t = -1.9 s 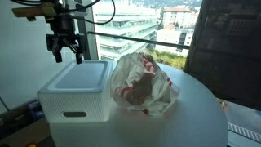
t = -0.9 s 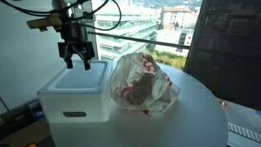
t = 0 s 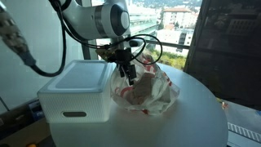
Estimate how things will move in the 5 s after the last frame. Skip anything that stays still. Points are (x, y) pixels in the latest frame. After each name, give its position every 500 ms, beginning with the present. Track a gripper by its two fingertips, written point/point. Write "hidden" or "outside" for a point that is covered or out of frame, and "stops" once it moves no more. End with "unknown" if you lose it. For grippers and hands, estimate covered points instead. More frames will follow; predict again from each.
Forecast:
peach cloth: (139, 90) (139, 90) (139, 90) (139, 90) (138, 90) (133, 89) (121, 74) (109, 48) (96, 34) (73, 37) (70, 49)
gripper: (132, 84)/(123, 77) (138, 88)/(131, 81) (140, 92)/(135, 85) (144, 89)/(143, 86) (142, 87)/(141, 86) (132, 73)/(132, 73) (116, 43)/(115, 44) (100, 3)/(99, 4) outside outside (73, 23)/(72, 24)

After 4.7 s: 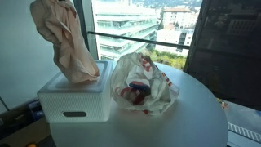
peach cloth: (64, 42) (74, 55) (83, 67) (87, 74) stops
gripper: (63, 0)/(62, 1) (86, 41)/(85, 42) (98, 53)/(97, 53) (90, 57)/(89, 57) (84, 67)/(82, 67) (91, 63)/(81, 61) (101, 50)/(86, 49) (115, 67)/(102, 64) (129, 84)/(119, 77) (139, 87)/(130, 78) (143, 87)/(135, 78)

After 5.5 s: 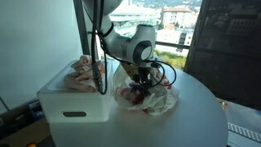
red plush toy with green leaves: (137, 97) (136, 97) (135, 97) (135, 96) (135, 96) (135, 96) (135, 96) (134, 96) (134, 96) (134, 95) (137, 82)
blue sponge: (139, 86) (135, 86) (133, 87) (132, 88) (131, 89) (131, 89) (131, 89) (131, 89) (130, 90) (131, 90) (133, 91)
gripper: (146, 93)/(138, 83) (140, 96)/(134, 87) (138, 95)/(135, 91) (137, 95)/(136, 94) (143, 84)/(142, 83) (138, 85)/(134, 82) (137, 95)/(128, 89) (133, 102)/(124, 94) (130, 101)/(125, 97) (128, 100)/(127, 99) (136, 85)/(134, 84)

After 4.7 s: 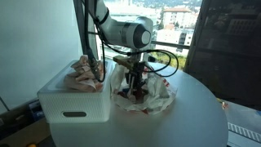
red plush toy with green leaves: (135, 94) (140, 72) (138, 43) (123, 25) (101, 31) (87, 48) (85, 58) (84, 61) stops
gripper: (133, 95)/(131, 94) (137, 73)/(135, 72) (137, 42)/(135, 42) (123, 20)/(120, 20) (99, 28)/(97, 28) (86, 51)/(83, 51) (88, 58)/(80, 57) (97, 47)/(81, 43) (124, 39)/(108, 34) (136, 53)/(122, 47) (132, 49)/(119, 43)

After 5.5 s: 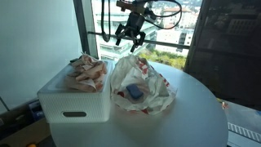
white and red plastic bag: (143, 85) (143, 85) (143, 86) (143, 87) (144, 88) (145, 90) (147, 92) stops
gripper: (132, 53)/(118, 46) (130, 67)/(118, 58) (132, 87)/(120, 77) (138, 99)/(127, 90) (147, 98)/(134, 92) (152, 109)/(139, 102) (156, 108)/(144, 102) (154, 110)/(143, 103) (154, 107)/(141, 101) (158, 106)/(144, 102) (158, 107)/(144, 103)

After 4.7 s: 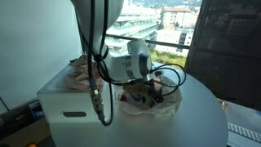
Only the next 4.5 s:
small black object: hidden hidden hidden hidden hidden (146, 84) (141, 79) (127, 63) (103, 42) (83, 53)
gripper: (159, 107)/(145, 103) (159, 108)/(145, 104) (158, 109)/(144, 106) (155, 108)/(146, 106) (154, 106)/(149, 105) (154, 93)/(149, 92) (146, 86)/(141, 84) (131, 67)/(126, 64) (107, 47)/(102, 44) (84, 56)/(78, 54)

